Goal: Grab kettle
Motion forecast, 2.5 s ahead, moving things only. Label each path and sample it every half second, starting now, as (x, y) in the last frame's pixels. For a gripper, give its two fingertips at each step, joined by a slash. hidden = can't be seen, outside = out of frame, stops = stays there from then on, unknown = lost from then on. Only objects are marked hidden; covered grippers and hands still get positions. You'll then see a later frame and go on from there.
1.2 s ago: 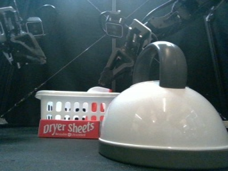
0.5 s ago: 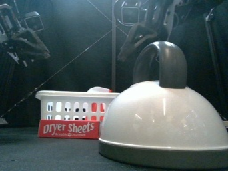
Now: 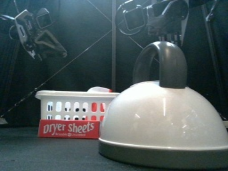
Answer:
white kettle with gray handle: (166, 115) (166, 115) (166, 115) (166, 115) (172, 115) (179, 116)
left gripper: (66, 54)/(63, 56) (60, 66)/(57, 68) (59, 62)/(56, 65) (59, 62)/(56, 65) (58, 63)/(55, 66) (58, 64)/(54, 67)
right gripper: (150, 32)/(154, 34) (158, 44)/(163, 45) (161, 40)/(168, 44) (152, 40)/(172, 53) (153, 48)/(172, 61) (156, 58)/(171, 69)

